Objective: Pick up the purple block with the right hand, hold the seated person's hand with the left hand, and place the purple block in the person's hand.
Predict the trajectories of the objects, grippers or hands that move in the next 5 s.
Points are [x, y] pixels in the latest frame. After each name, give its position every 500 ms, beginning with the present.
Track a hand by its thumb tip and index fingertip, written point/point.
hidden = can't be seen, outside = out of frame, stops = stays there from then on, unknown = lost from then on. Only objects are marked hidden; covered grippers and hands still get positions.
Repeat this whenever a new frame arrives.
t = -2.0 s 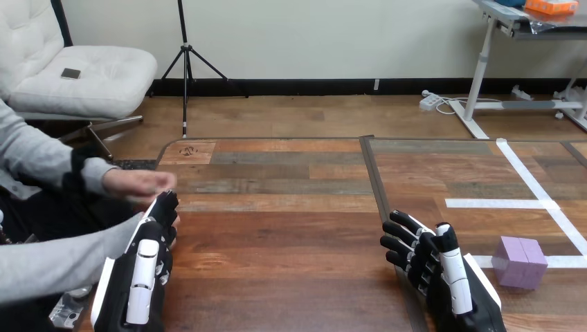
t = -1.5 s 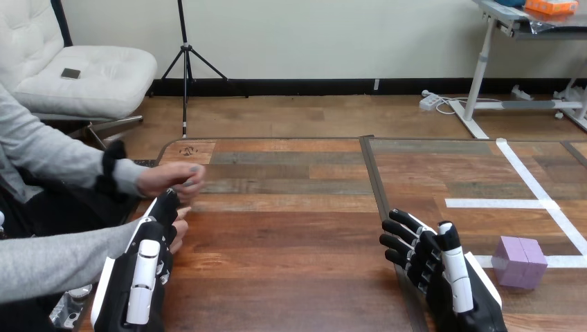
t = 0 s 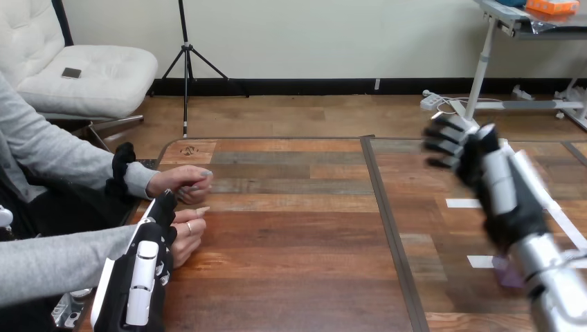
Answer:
left robot hand: [151, 227]/[169, 191] [151, 228]/[171, 192] [153, 229]/[172, 193] [156, 229]/[172, 194] [158, 230]/[172, 194] [158, 230]/[172, 194] [157, 230]/[174, 194] [155, 230]/[175, 194] [153, 230]/[176, 194] [151, 231]/[178, 195] [151, 232]/[180, 197]
right robot hand: [489, 128]/[433, 118] [507, 119]/[476, 110] [508, 138]/[501, 121] [498, 175]/[512, 144] [488, 213]/[524, 168] [481, 243]/[521, 189] [481, 263]/[516, 198] [485, 271]/[510, 206] [490, 274]/[505, 221] [492, 273]/[506, 239] [488, 273]/[505, 243]

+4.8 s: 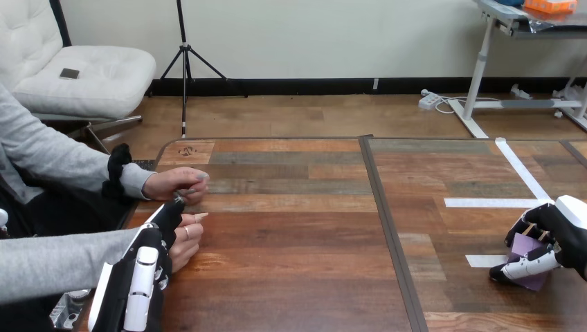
purple block: [529, 262] [525, 261] [517, 256] [500, 243] [472, 219] [459, 212] [451, 211] [447, 214] stops
left robot hand: [150, 232]/[180, 197] [151, 232]/[180, 198] [152, 232]/[182, 199] [154, 232]/[184, 200] [193, 235]/[216, 210] [213, 228]/[220, 195] [219, 222]/[212, 163] [215, 216]/[194, 119] [207, 214]/[183, 105] [195, 220]/[180, 121] [189, 250]/[190, 158]
right robot hand: [490, 273]/[507, 244] [486, 272]/[503, 242] [478, 268]/[495, 236] [463, 257]/[479, 224] [442, 237]/[451, 200] [429, 233]/[435, 193] [421, 233]/[427, 192] [418, 236]/[423, 195] stops

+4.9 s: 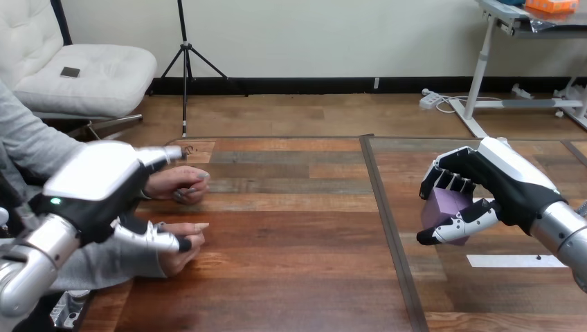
left robot hand: [191, 245]/[192, 151] [175, 282]/[181, 199] [157, 296]/[154, 219] [148, 295]/[143, 220] [143, 296]/[144, 220] [138, 298]/[147, 219] [138, 296]/[147, 219] [143, 287]/[149, 222] [145, 283]/[149, 222] [153, 277]/[155, 217] [170, 267]/[168, 207]
right robot hand: [417, 238]/[423, 196] [417, 239]/[423, 199] [419, 242]/[425, 202] [421, 241]/[427, 202] [421, 242]/[428, 202] [422, 242]/[428, 203] [422, 242]/[428, 203] [422, 242]/[428, 203] [421, 240]/[428, 201] [418, 241]/[425, 201] [406, 242]/[415, 203]
human hand (with ring) on the left: [208, 225]/[204, 240] [207, 226]/[203, 241] [208, 227]/[204, 242] [215, 228]/[209, 243] [221, 230]/[213, 244] [227, 232]/[218, 245] [231, 234]/[220, 246] [236, 240]/[225, 251] [236, 237]/[225, 249] [239, 228]/[229, 242] [250, 214]/[248, 232]

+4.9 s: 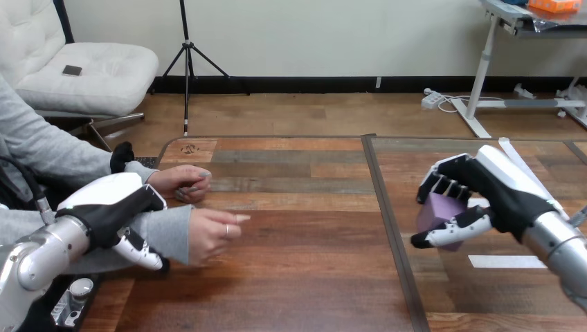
purple block: [442, 221] [417, 227] [392, 228] [363, 220] [331, 204] [304, 194] [293, 190] [291, 189] [290, 186] [289, 183] [291, 177]
left robot hand: [168, 269]/[166, 209] [179, 260]/[175, 200] [190, 260]/[187, 200] [201, 250]/[196, 188] [212, 242]/[206, 180] [222, 231]/[216, 170] [228, 225]/[221, 162] [228, 224]/[222, 161] [228, 223]/[221, 159] [227, 220]/[221, 156] [229, 216]/[226, 150]
right robot hand: [411, 241]/[419, 202] [387, 247]/[396, 208] [361, 248]/[371, 210] [333, 241]/[343, 201] [303, 226]/[312, 184] [277, 217]/[283, 165] [274, 212]/[271, 162] [271, 211]/[267, 159] [269, 208]/[265, 156] [268, 202]/[264, 151] [267, 196]/[257, 145]
human hand (with ring) on the left: [249, 217]/[240, 232] [258, 199]/[279, 230] [268, 203]/[287, 261] [281, 191]/[292, 259] [294, 185]/[301, 258] [302, 169]/[309, 254] [309, 164]/[306, 252] [308, 162]/[302, 252] [306, 159]/[300, 249] [305, 155]/[298, 244] [304, 149]/[292, 230]

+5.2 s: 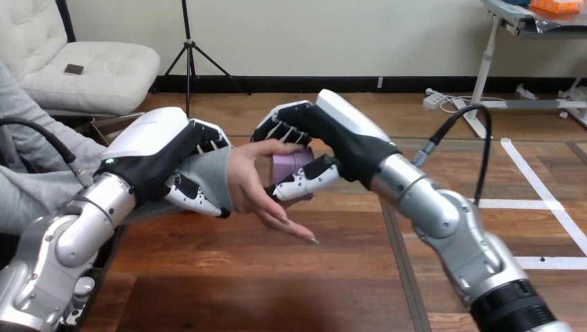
purple block: [293, 175] [299, 149] [303, 135] [311, 129] [305, 159] [273, 221] [220, 229] [177, 234] stops
left robot hand: [229, 214]/[230, 147] [243, 197]/[230, 128] [255, 191]/[233, 125] [264, 185]/[244, 121] [275, 183]/[271, 123] [260, 197]/[263, 138] [236, 213]/[234, 152] [208, 225]/[208, 162] [172, 233]/[188, 167] [143, 259]/[163, 189] [151, 262]/[162, 205]
right robot hand: [266, 193]/[252, 142] [273, 172]/[272, 116] [274, 146]/[279, 109] [299, 142]/[286, 113] [324, 164]/[298, 133] [357, 184]/[334, 150] [374, 192]/[349, 159] [391, 202]/[363, 166] [419, 213]/[376, 174] [465, 222]/[401, 186] [469, 234]/[403, 198]
human hand (with ring) on the left: [304, 147]/[289, 222] [306, 119]/[289, 187] [311, 107]/[321, 164] [320, 125]/[272, 72] [324, 160]/[305, 117] [275, 196]/[286, 228] [221, 211]/[240, 237] [177, 222]/[203, 242] [176, 219]/[201, 237] stops

